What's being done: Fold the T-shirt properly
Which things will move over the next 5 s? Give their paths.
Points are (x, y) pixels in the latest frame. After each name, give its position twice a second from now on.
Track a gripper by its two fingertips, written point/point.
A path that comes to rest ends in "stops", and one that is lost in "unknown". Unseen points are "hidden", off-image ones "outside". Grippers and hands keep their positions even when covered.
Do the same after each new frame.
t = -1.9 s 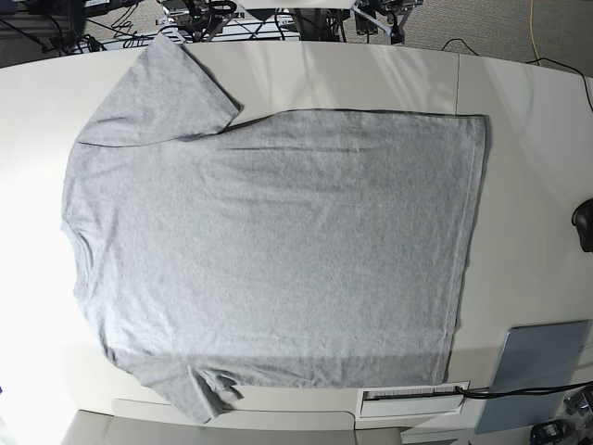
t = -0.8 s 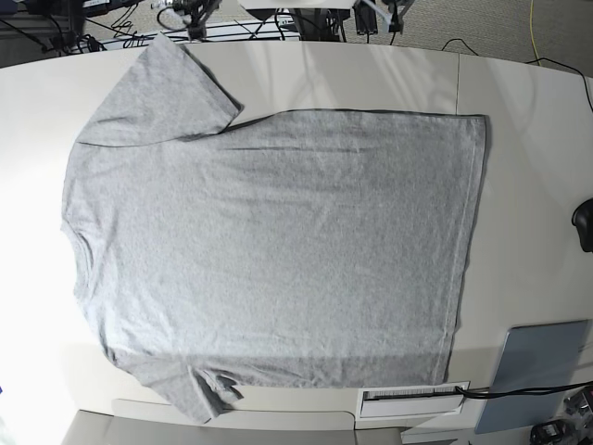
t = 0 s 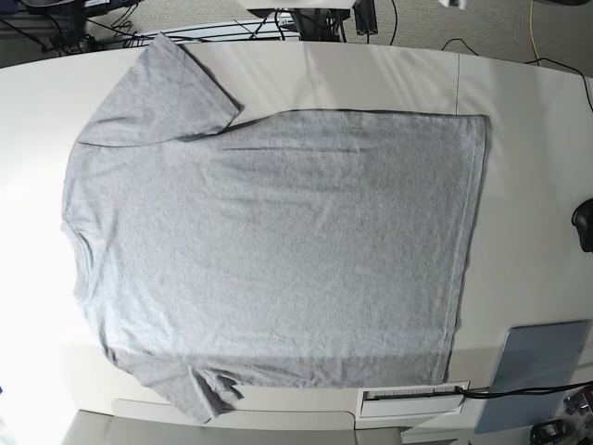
robot's left gripper: outside (490, 93)/(471, 77) (488, 127)/(473, 110) (471, 135)/(455, 114) (477, 148)/(462, 127) (469, 161)/(455, 140) (459, 145)/(458, 143) stops
robot's right gripper: outside (116, 48)/(105, 56) (99, 107)/(88, 114) (99, 123)/(89, 131) (109, 113)/(93, 128) (108, 113)/(92, 128) (120, 94)/(108, 113) (101, 88)/(96, 108) (111, 72)/(106, 92) (126, 81)/(121, 101) (152, 96)/(148, 112)

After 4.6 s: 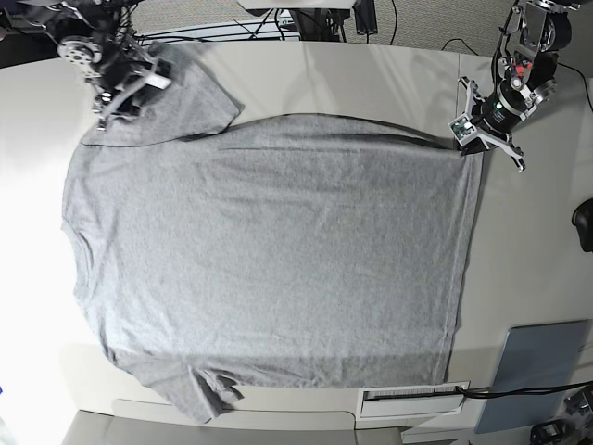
grey T-shirt: (264, 240) (265, 238) (265, 235) (268, 220) (270, 204) (272, 206) (273, 220) (274, 234) stops
robot's left gripper: (459, 145)/(458, 143) (459, 145)/(458, 143) (463, 134)/(462, 133) (473, 87)/(472, 86) (475, 74)/(474, 72) (488, 120)/(486, 118) (490, 157)/(489, 156) (483, 171)/(482, 170) (483, 175)/(482, 174) (482, 180)/(481, 179) (484, 193)/(482, 192)
robot's right gripper: (136, 86)/(131, 106) (150, 98)/(148, 105) (128, 94)/(128, 96) (122, 56)/(121, 58) (119, 36)/(118, 37) (110, 115)/(109, 117) (113, 172)/(112, 173) (123, 198)/(122, 200) (144, 206)/(143, 208) (141, 212)/(140, 214) (138, 215)/(137, 217)

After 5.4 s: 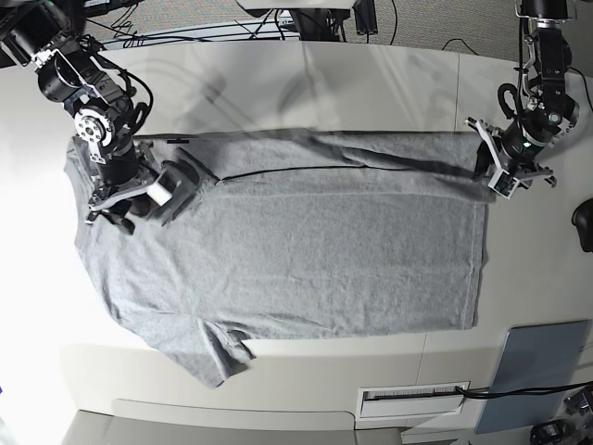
grey T-shirt: (274, 238) (274, 238) (274, 238) (274, 238) (274, 228) (274, 194) (275, 168) stops
robot's left gripper: (492, 193)/(476, 183) (492, 192)/(476, 181) (476, 186)/(475, 185) (464, 175)/(463, 175) (456, 159)/(455, 159) (466, 105)/(465, 105) (464, 81)/(463, 81) (471, 94)/(469, 94) (508, 208)/(486, 205) (506, 267)/(488, 270) (486, 265)/(467, 264)
robot's right gripper: (135, 211)/(123, 228) (130, 197)/(116, 212) (113, 203)/(111, 204) (106, 183)/(106, 183) (104, 149)/(104, 149) (101, 98)/(101, 98) (95, 68)/(95, 68) (81, 106)/(81, 106) (106, 181)/(84, 186) (99, 206)/(77, 210) (99, 203)/(77, 207)

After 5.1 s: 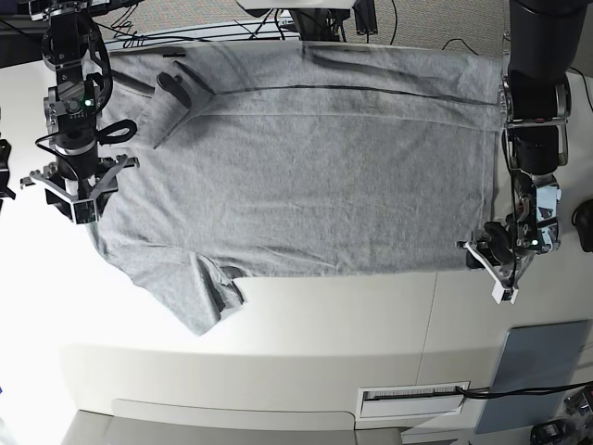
grey T-shirt: (277, 166) (279, 166) (282, 166) (284, 166) (284, 166) (284, 166) (283, 166) (282, 167) (279, 161) (279, 141) (277, 123)
robot's left gripper: (481, 263)/(467, 262) (468, 260)/(467, 260) (467, 260)/(466, 260) (467, 260)/(466, 259) (467, 260)/(466, 259) (467, 259)/(466, 259) (467, 259)/(465, 258) (467, 261)/(465, 261) (466, 271)/(465, 271) (488, 233)/(487, 232) (488, 165)/(487, 164)
robot's right gripper: (99, 204)/(77, 208) (114, 252)/(94, 257) (157, 286)/(138, 290) (156, 274)/(138, 277) (156, 270)/(156, 270) (148, 287)/(126, 292) (156, 266)/(150, 267) (147, 271)/(145, 271) (101, 273)/(100, 273) (82, 225)/(81, 226) (72, 160)/(71, 160)

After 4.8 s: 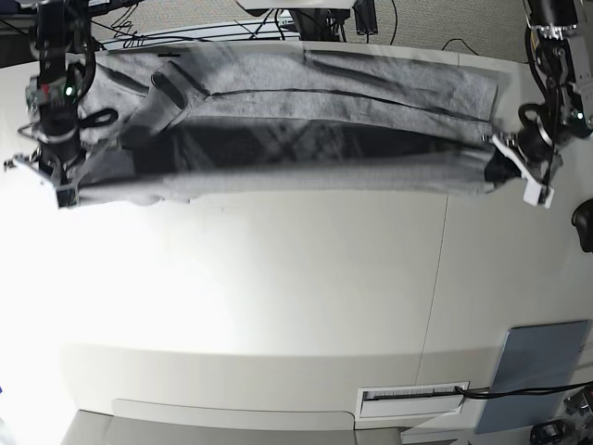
grey T-shirt: (278, 125) (274, 119) (274, 117) (274, 117) (274, 117) (287, 118) (308, 119) (319, 119) (292, 118) (273, 118) (267, 118)
robot's left gripper: (492, 187)/(490, 186) (488, 150)/(486, 149) (488, 149)/(487, 148) (489, 148)/(488, 148) (495, 147)/(480, 142) (496, 141)/(475, 138) (496, 142)/(492, 142) (519, 154)/(515, 154) (366, 138)/(361, 136) (307, 139)/(302, 137) (295, 155)/(267, 134)
robot's right gripper: (69, 187)/(68, 187) (78, 129)/(77, 129) (82, 107)/(81, 107) (89, 103)/(76, 106) (90, 107)/(77, 110) (90, 107)/(77, 110) (91, 110)/(78, 113) (96, 115)/(83, 119) (97, 125)/(84, 128) stops

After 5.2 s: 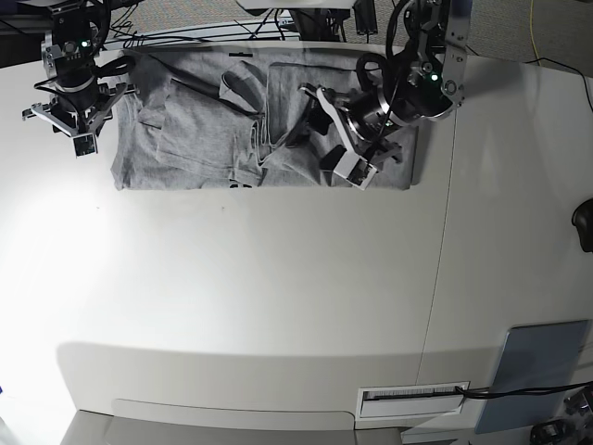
grey T-shirt: (267, 118) (267, 118) (267, 118) (267, 118) (267, 118) (267, 118) (267, 118) (269, 118) (247, 117) (213, 121) (252, 126)
robot's left gripper: (318, 168)/(288, 148) (306, 134)/(305, 133) (265, 173)/(264, 172) (260, 171)/(258, 169) (360, 181)/(337, 166) (377, 159)/(355, 145) (378, 159)/(356, 145) (378, 159)/(356, 145) (378, 159)/(356, 145) (382, 149)/(360, 136) (382, 128)/(362, 117)
robot's right gripper: (97, 126)/(84, 129) (97, 125)/(84, 128) (97, 126)/(84, 128) (99, 122)/(64, 131) (133, 112)/(99, 117) (152, 122)/(125, 121) (168, 119)/(143, 118) (187, 120)/(167, 119) (159, 116)/(156, 116) (131, 140)/(128, 140) (261, 150)/(257, 152)

